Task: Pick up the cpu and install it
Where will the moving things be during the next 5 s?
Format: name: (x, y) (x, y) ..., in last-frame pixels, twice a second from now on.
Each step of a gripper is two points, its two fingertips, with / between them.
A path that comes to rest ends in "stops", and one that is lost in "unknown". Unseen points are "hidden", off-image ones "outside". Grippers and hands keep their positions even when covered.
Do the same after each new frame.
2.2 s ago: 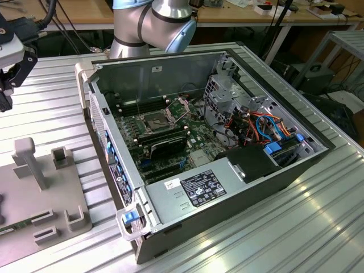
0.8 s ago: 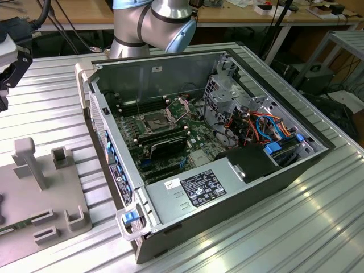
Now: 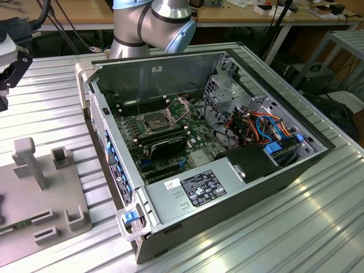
gripper: (6, 111)/(6, 111) (4, 112)/(4, 112) outside outside outside outside outside outside outside outside outside

